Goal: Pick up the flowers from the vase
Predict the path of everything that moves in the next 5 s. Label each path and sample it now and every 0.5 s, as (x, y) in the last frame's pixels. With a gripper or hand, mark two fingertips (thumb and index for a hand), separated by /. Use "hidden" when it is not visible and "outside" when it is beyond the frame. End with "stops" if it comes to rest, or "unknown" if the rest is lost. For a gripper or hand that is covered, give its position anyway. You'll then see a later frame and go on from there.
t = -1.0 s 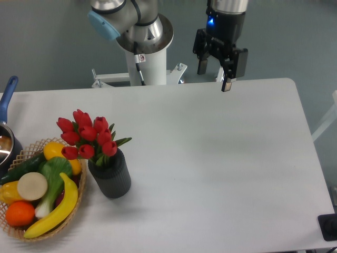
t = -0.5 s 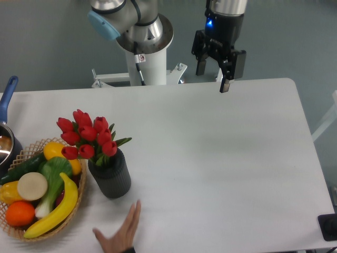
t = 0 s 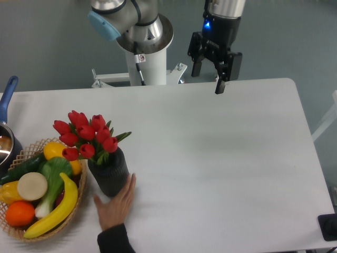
red tulip bouquet: (91, 141) (115, 153) (121, 152) (128, 151) stops
dark gray ribbed vase: (109, 172) (130, 179) (135, 180) (139, 182) stops
human hand: (95, 196)/(130, 176) (118, 197)/(147, 174) outside outside outside outside outside outside outside outside outside
gripper: (218, 92)/(196, 76) (216, 92)/(193, 77) (202, 100)/(176, 84) (181, 108)/(155, 90) (175, 128)/(151, 108) (167, 145)/(145, 124) (158, 154)/(137, 133) (155, 160)/(134, 137) (156, 166)/(134, 142) (149, 170)/(128, 146) (145, 172)/(124, 148)

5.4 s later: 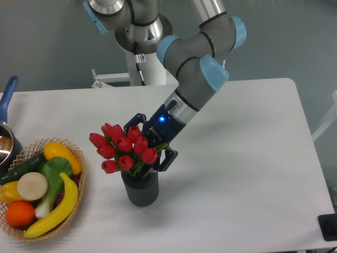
red tulip bouquet: (127, 153) (126, 154) (125, 155) (125, 151) (127, 143) (128, 133) (129, 120) (130, 111) (135, 102) (145, 92) (156, 85)
gripper: (144, 175)/(124, 150) (138, 175)/(122, 153) (135, 172)/(123, 157) (135, 171)/(124, 157) (136, 165)/(123, 150) (138, 156)/(123, 140) (136, 144)/(120, 128) (136, 137)/(119, 121) (140, 130)/(122, 113) (147, 122)/(128, 105) (159, 115)/(139, 97)

